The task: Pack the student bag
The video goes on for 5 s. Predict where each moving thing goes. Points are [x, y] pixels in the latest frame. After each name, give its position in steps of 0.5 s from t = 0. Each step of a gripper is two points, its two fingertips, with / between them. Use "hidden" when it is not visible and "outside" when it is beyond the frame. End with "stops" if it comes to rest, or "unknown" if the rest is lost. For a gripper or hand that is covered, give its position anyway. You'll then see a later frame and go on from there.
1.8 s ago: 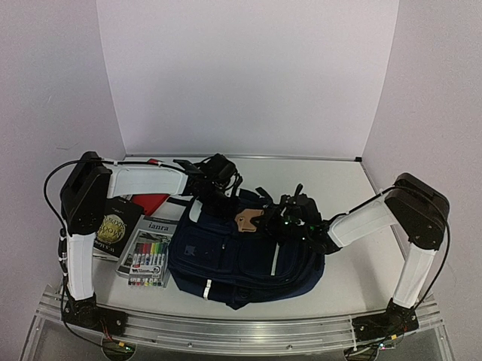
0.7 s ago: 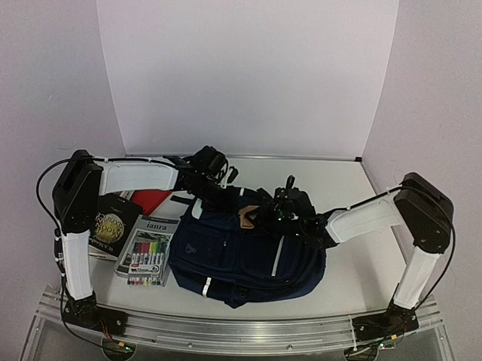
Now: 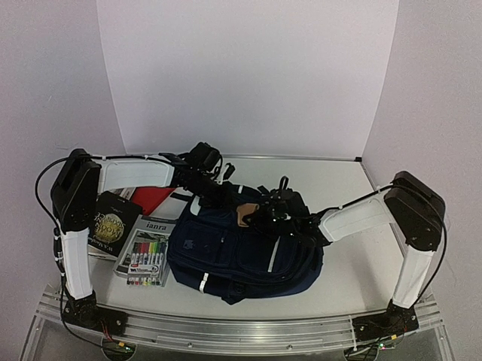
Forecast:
navy blue backpack: [244, 245] [241, 243] [242, 245] [241, 245] [242, 245] [245, 247] [249, 249] [249, 249] [249, 249] [249, 249] [256, 252]
tan leather wallet: [249, 215] [245, 214] [247, 219] [245, 220] [238, 218] [239, 220] [239, 223] hidden hidden hidden hidden
left gripper: [235, 207]/[237, 204] [230, 206]/[233, 203] [234, 196]/[241, 190] [193, 198]/[201, 191] [195, 206]/[201, 203] [199, 208]/[203, 205] [202, 210]/[205, 207] [203, 210]/[206, 208] [203, 210]/[206, 208] [203, 210]/[206, 208] [204, 216]/[207, 213]
right gripper: [242, 218]/[246, 223] [239, 217]/[242, 222] [241, 221]/[245, 226] [239, 222]/[243, 226] [239, 219]/[243, 225] [244, 219]/[246, 226] [248, 220]/[251, 227] [248, 220]/[250, 227] [245, 220]/[248, 227] [243, 220]/[246, 227] [259, 209]/[261, 215]

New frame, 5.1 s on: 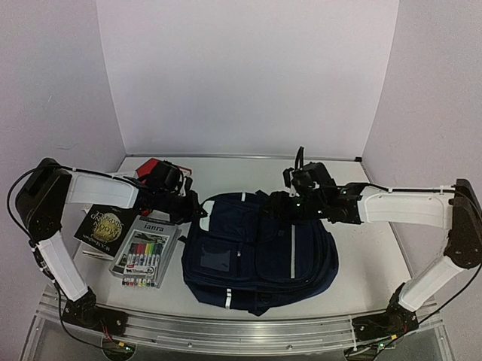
navy blue backpack: [258, 253] [259, 253] [261, 254] [266, 255] stops
left gripper: [204, 217]/[207, 214] [205, 219]/[208, 216] [206, 221]/[209, 218] [212, 219]/[216, 215] [231, 213]/[237, 207] [247, 217]/[253, 212] [255, 229]/[259, 225] [238, 226]/[241, 222] [220, 222]/[223, 219] [214, 221]/[217, 218] [213, 221]/[216, 218]
right gripper: [262, 207]/[264, 213] [275, 214]/[277, 220] [277, 214]/[279, 220] [275, 215]/[278, 220] [275, 215]/[277, 220] [275, 215]/[277, 220] [275, 215]/[277, 220] [268, 218]/[270, 223] [261, 221]/[263, 226] [253, 224]/[256, 228] [241, 222]/[244, 228]

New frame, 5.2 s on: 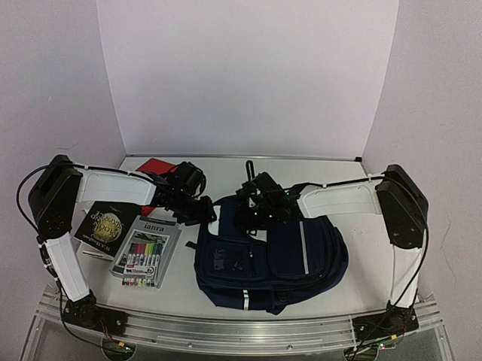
navy blue backpack: [268, 253] [268, 253] [268, 253] [273, 250] [275, 248] [278, 248] [279, 247] [281, 239] [268, 235] [268, 235] [263, 232]
left gripper: [213, 221]/[216, 218] [215, 217]/[220, 214] [213, 225]/[219, 221] [216, 226]/[221, 223] [216, 222]/[222, 218] [216, 227]/[222, 222] [218, 237]/[225, 230] [220, 216]/[228, 208] [213, 187]/[224, 183] [221, 232]/[229, 225] [214, 220]/[219, 214]
right gripper: [235, 220]/[239, 226] [252, 202]/[256, 209] [252, 221]/[255, 228] [274, 213]/[278, 221] [310, 218]/[315, 227] [316, 221]/[320, 229] [327, 225]/[330, 232] [325, 227]/[328, 233] [311, 221]/[315, 229] [311, 216]/[314, 223] [310, 229]/[313, 235]

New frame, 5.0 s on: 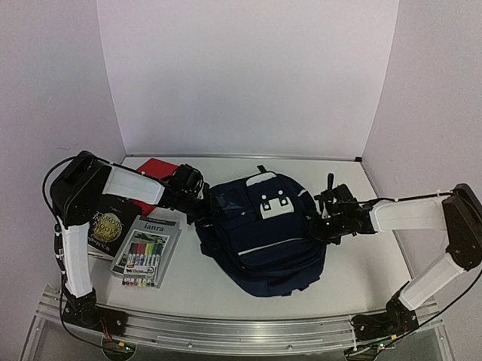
navy blue backpack: [263, 232] [259, 234] [254, 236] [251, 236] [249, 232] [244, 230] [239, 230] [237, 230] [236, 230] [238, 229] [246, 223]
left gripper: [214, 220]/[219, 214] [224, 238]/[231, 232] [235, 258]/[243, 252] [242, 270]/[250, 264] [238, 263]/[244, 260] [232, 250]/[238, 247] [226, 240]/[231, 237] [223, 236]/[228, 233] [218, 232]/[223, 229] [224, 228]/[229, 225] [236, 229]/[244, 223]
right gripper: [310, 229]/[313, 235] [307, 228]/[310, 235] [304, 227]/[306, 234] [301, 227]/[303, 233] [294, 227]/[296, 233] [287, 223]/[289, 227] [282, 221]/[284, 225] [278, 221]/[280, 224] [277, 218]/[279, 223] [277, 224]/[279, 228] [281, 231]/[283, 236]

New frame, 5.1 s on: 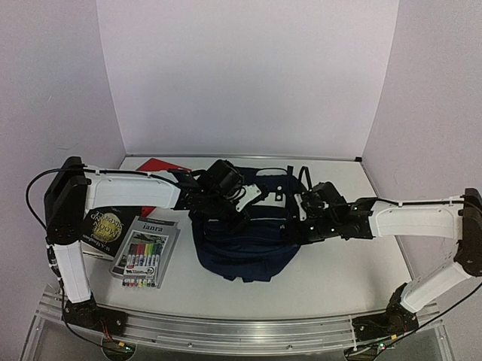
navy blue backpack: [247, 223] [249, 218] [248, 217] [247, 217] [245, 216] [247, 215] [251, 214] [252, 213] stops
left gripper: [238, 229]/[246, 223] [226, 215]/[236, 208] [202, 214]/[208, 207] [202, 213]/[207, 207] [202, 213]/[206, 207] [204, 206]/[208, 201] [213, 201]/[217, 197] [228, 220]/[233, 216] [241, 239]/[249, 233] stops
right gripper: [282, 232]/[284, 237] [278, 233]/[280, 238] [275, 235]/[277, 240] [269, 238]/[272, 243] [264, 241]/[267, 245] [255, 238]/[258, 243] [251, 230]/[256, 238] [267, 228]/[276, 238] [281, 226]/[294, 238] [276, 227]/[290, 238] [280, 224]/[290, 236]

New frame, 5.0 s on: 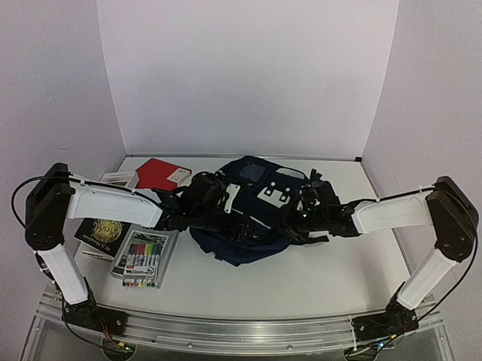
navy blue backpack: [253, 211] [252, 210] [248, 210] [248, 210] [249, 211] [250, 211] [251, 210] [257, 208] [264, 206] [268, 205] [259, 208]
left gripper: [242, 240]/[249, 235] [241, 239]/[248, 235] [233, 234]/[241, 230] [232, 239]/[245, 233] [232, 243]/[248, 235] [234, 244]/[247, 235] [234, 244]/[246, 234] [231, 234]/[240, 226] [227, 225]/[234, 219] [221, 216]/[226, 212] [207, 214]/[212, 210]
right gripper: [280, 224]/[291, 236] [270, 228]/[284, 238] [266, 217]/[277, 225] [267, 216]/[277, 224] [268, 216]/[277, 223] [268, 215]/[278, 223] [269, 215]/[278, 223] [271, 216]/[279, 223] [272, 216]/[281, 224] [273, 215]/[280, 223] [271, 202]/[271, 214]

